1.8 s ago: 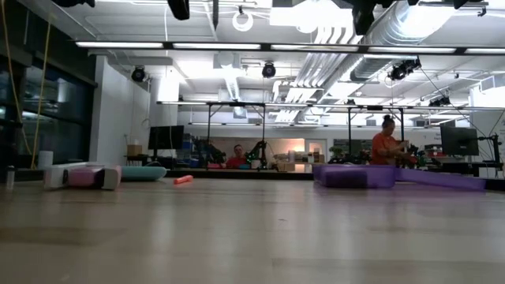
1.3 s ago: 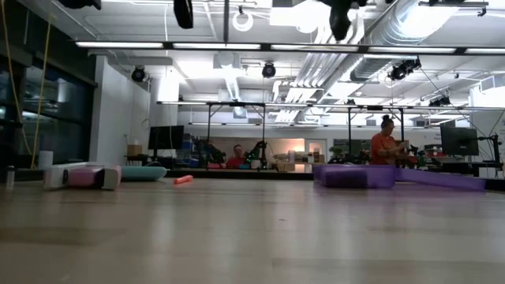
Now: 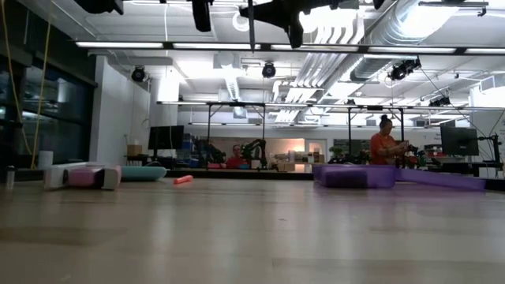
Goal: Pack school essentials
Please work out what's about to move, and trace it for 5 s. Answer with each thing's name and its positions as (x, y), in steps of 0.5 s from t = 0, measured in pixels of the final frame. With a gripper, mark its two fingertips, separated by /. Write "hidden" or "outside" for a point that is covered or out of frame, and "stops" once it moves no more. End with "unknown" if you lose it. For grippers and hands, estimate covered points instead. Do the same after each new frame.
dark gray pen: (251, 22) (249, 22) (276, 21) (314, 27) (350, 46) (356, 70) (366, 122) (372, 161) hidden hidden hidden
robot's right gripper: outside/(242, 11) outside/(241, 0) outside (300, 11)/(300, 11) (334, 0)/(334, 0) (332, 33)/(332, 33) (361, 126)/(361, 126) (363, 158)/(364, 158) (366, 168)/(367, 168) (370, 169)/(374, 170) (363, 154)/(372, 156)

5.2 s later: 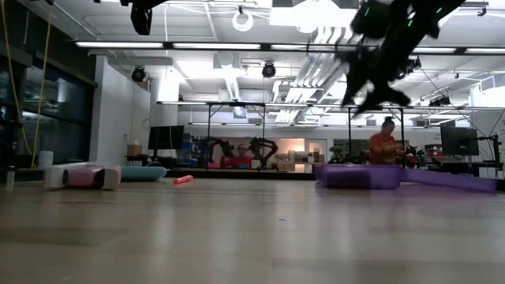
robot's left gripper: outside outside outside outside outside outside (201, 9)/outside (177, 131)/(197, 125) (172, 179)/(197, 176) (172, 186)/(188, 186) (173, 189)/(181, 189)
robot's right gripper: (343, 112)/(353, 119) outside outside outside outside outside stops

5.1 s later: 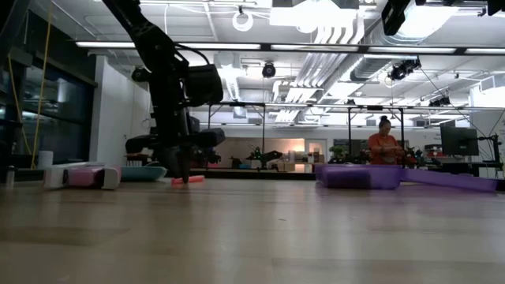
orange highlighter: (188, 180) (202, 116) (217, 51) hidden hidden hidden hidden hidden hidden hidden hidden
robot's left gripper: (176, 189)/(180, 189) (180, 172)/(180, 172) (211, 77)/(211, 77) outside outside outside outside outside outside outside (197, 0)/outside

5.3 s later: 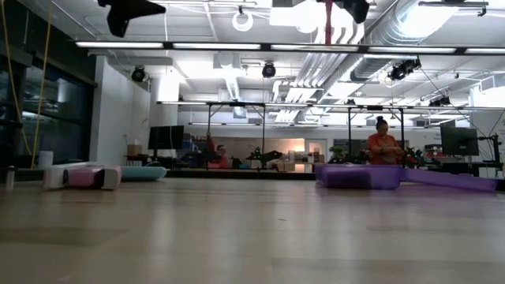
orange highlighter: (328, 19) (332, 13) (362, 78) (380, 118) hidden hidden hidden hidden hidden hidden hidden
robot's left gripper: (166, 11)/outside outside outside outside outside outside outside outside outside outside outside
robot's right gripper: outside outside (343, 50)/(343, 50) (355, 127)/(355, 128) (361, 156)/(362, 156) (362, 159)/(368, 160) (354, 146)/(363, 148) (341, 50)/(343, 59) outside outside outside

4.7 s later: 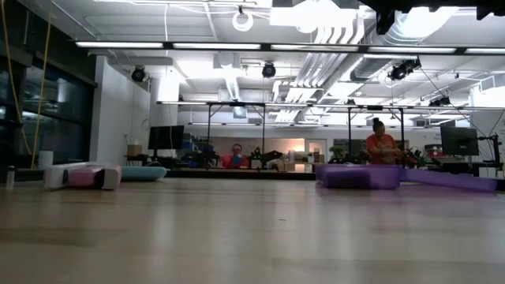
pink pen: hidden hidden hidden hidden hidden hidden hidden (209, 140) (336, 186) (353, 188) (359, 189)
robot's left gripper: outside outside outside outside outside outside outside (219, 33)/(218, 33) (242, 7)/(242, 7) outside outside
robot's right gripper: outside (344, 3)/(344, 3) (346, 20)/(346, 20) (346, 21)/(346, 21) (347, 24)/(347, 24) (347, 24)/(347, 24) (347, 27)/(347, 27) (349, 26)/(349, 26) (348, 30)/(348, 30) (330, 29)/(330, 29) (353, 76)/(346, 85)

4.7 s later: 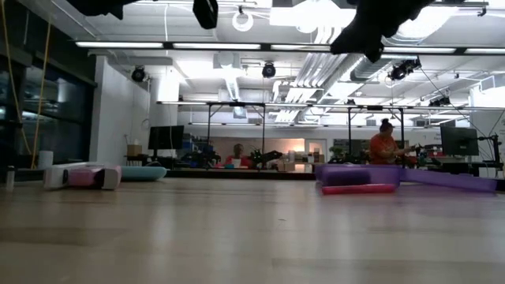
pink pen: (359, 189) (359, 189) (359, 189) (373, 171) (388, 153) (345, 78) (309, 15) (313, 47) (351, 118) hidden hidden
robot's left gripper: outside outside outside outside outside (214, 14)/(214, 14) outside outside outside outside outside
robot's right gripper: (332, 49)/(332, 51) (361, 107)/(347, 115) (353, 184)/(339, 182) (355, 197)/(351, 196) (368, 161)/(367, 161) (315, 58)/(315, 58) outside outside (353, 122)/(353, 122) (364, 160)/(364, 160) (366, 174)/(370, 175)

